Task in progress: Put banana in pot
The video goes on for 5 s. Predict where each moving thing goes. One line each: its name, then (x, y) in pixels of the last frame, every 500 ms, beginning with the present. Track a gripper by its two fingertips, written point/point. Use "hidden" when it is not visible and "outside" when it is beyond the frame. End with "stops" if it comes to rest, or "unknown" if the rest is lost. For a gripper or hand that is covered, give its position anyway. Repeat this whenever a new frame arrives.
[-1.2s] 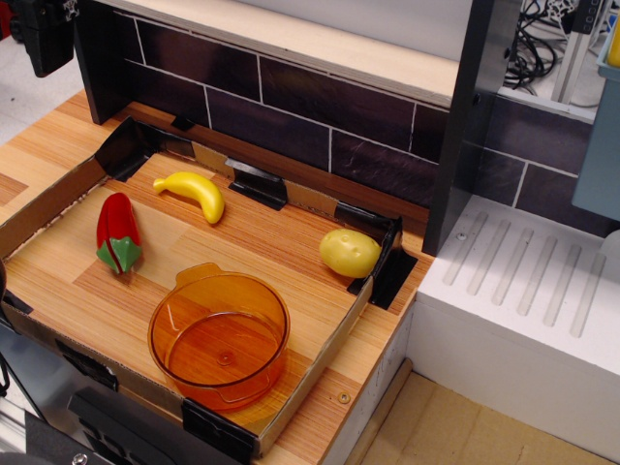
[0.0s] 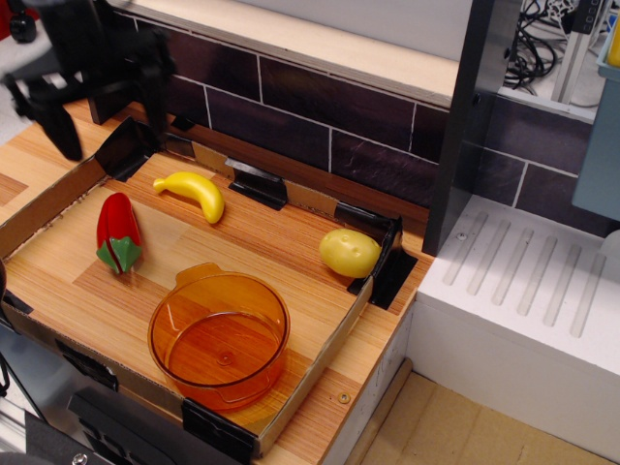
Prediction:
yellow toy banana: (195, 192) (195, 192) (195, 192) (194, 196) (194, 200) (194, 205) (197, 231) (200, 263) (210, 310) (199, 346) (209, 355)
black robot gripper: (75, 158)/(160, 131) (131, 181)/(205, 148) (155, 194)/(223, 163) (163, 203)/(221, 178) (171, 212)/(220, 194) (179, 221)/(218, 209) (180, 249)/(224, 240) (180, 281)/(232, 275) (185, 328)/(242, 325) (173, 307)/(267, 294) (150, 183)/(256, 161)

